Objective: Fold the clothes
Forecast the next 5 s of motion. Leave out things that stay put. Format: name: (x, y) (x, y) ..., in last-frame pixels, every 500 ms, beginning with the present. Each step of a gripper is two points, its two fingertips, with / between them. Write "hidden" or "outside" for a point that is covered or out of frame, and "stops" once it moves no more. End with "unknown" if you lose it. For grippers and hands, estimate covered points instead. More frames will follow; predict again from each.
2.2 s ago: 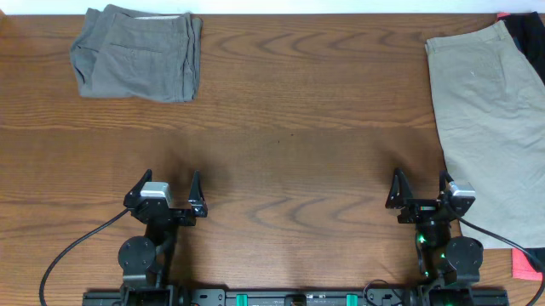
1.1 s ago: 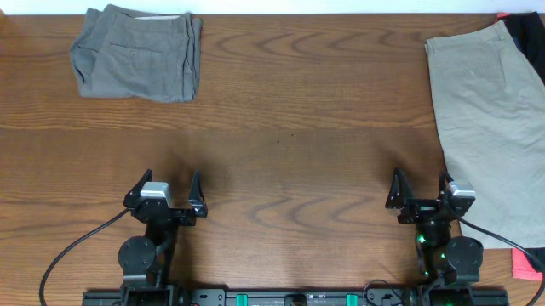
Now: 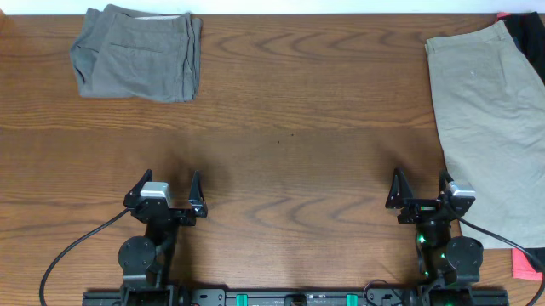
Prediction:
khaki shorts: (496, 138) (496, 138) (496, 138) (496, 138) (496, 138) (496, 138) (496, 138) (496, 138) (498, 137) (471, 133) (393, 135)
robot's right gripper: (398, 168)/(440, 171) (380, 174)/(408, 172) (382, 183)/(396, 165) (412, 88)/(456, 97) (428, 47)/(475, 52) (422, 69)/(464, 65) (425, 76)/(463, 72) (443, 78)/(454, 78) (460, 66)/(460, 66) (462, 47)/(462, 47) (297, 70)/(297, 70)

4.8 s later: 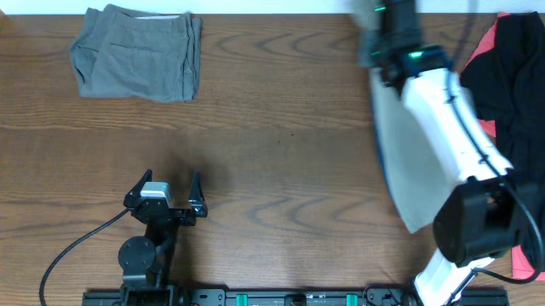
khaki shorts: (426, 129) (349, 143) (343, 150) (339, 155) (334, 160) (329, 163) (324, 165) (317, 167) stops
dark blue shorts: (419, 132) (344, 146) (338, 153) (333, 158) (329, 162) (323, 165) (317, 167) (314, 165) stops
robot's right gripper: (363, 45)/(363, 45) (254, 120)/(254, 120) (252, 134)/(252, 134) (251, 141)/(251, 141) (240, 161)/(240, 161) (241, 163)/(241, 163) (237, 169)/(241, 167) (238, 169)/(238, 169) (227, 190)/(240, 180) (223, 209)/(237, 195) (225, 216)/(238, 197)

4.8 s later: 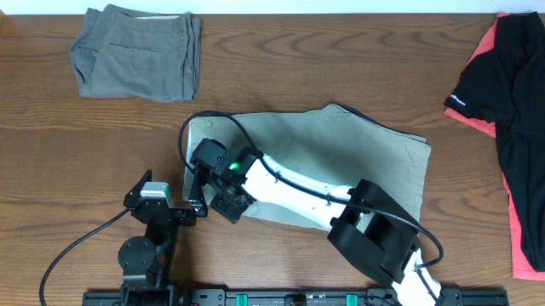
khaki shorts: (314, 167) (314, 167) (314, 167) (315, 167) (316, 167) (324, 162) (329, 160) (330, 158) (330, 158) (330, 158) (337, 158)
dark blue shorts: (313, 165) (313, 165) (313, 165) (313, 165) (313, 164) (322, 160) (326, 157) (328, 156) (328, 156) (327, 157) (326, 160)
robot's right gripper: (226, 215)/(240, 197) (226, 206)/(232, 196) (222, 207)/(233, 189) (225, 202)/(232, 191) (230, 193)/(230, 193) (238, 181)/(238, 181) (241, 178)/(241, 178) (242, 169)/(242, 169) (241, 167)/(241, 167) (240, 168)/(240, 168) (245, 159)/(245, 159)

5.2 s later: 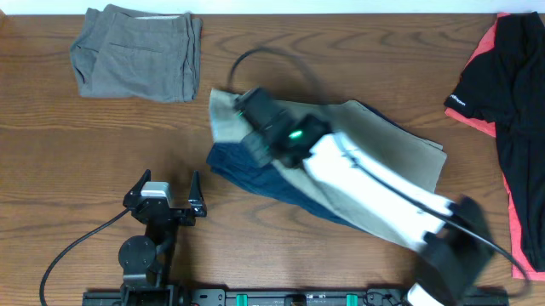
khaki shorts: (342, 157) (397, 123) (502, 177) (501, 199) (497, 160) (485, 131) stops
robot's right gripper: (269, 129)/(269, 129) (418, 68)/(418, 68) outside outside outside (480, 78)/(522, 94) (489, 68)/(534, 91) (456, 137)/(500, 161) (476, 178)/(508, 212) (494, 174)/(516, 206) (485, 185)/(505, 212)

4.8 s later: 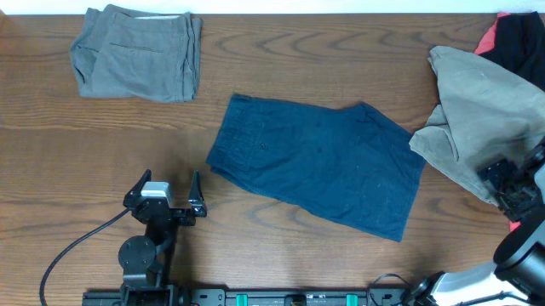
khaki shorts: (484, 129) (485, 128) (491, 131) (497, 145) (499, 154) stops
dark blue shorts: (325, 162) (325, 162) (325, 162) (325, 162) (325, 162) (325, 162) (325, 162) (324, 162) (324, 162) (325, 157) (327, 149)
robot's right gripper: (486, 182)/(508, 212) (495, 196)/(498, 200) (530, 183)/(530, 183) outside outside (540, 151)/outside (434, 158)/(465, 185) (400, 174)/(427, 198) (394, 188)/(395, 189) (413, 153)/(413, 153) (395, 145)/(395, 145)

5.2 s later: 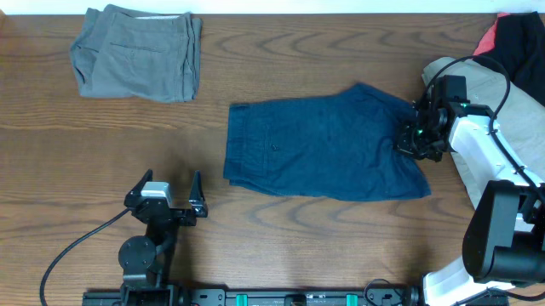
dark blue shorts: (328, 146) (327, 148) (326, 149) (325, 149) (326, 150) (324, 155) (309, 162) (302, 164) stops
robot's left gripper: (154, 170)/(199, 173) (188, 174)/(225, 186) (192, 139)/(228, 140) (205, 156)/(234, 145) (228, 168)/(256, 164) (230, 179)/(231, 179) (205, 183)/(208, 182) (194, 193)/(208, 189) (197, 191)/(205, 188) (195, 196)/(203, 194) (191, 199)/(201, 196)
robot's right gripper: (398, 148)/(398, 148) (400, 152)/(400, 152) (400, 154)/(400, 154) (400, 155)/(400, 155) (400, 157)/(400, 157) (400, 159)/(400, 159) (388, 156)/(405, 161) (380, 144)/(407, 151) (364, 137)/(366, 137) (374, 137)/(374, 137) (400, 133)/(406, 134)

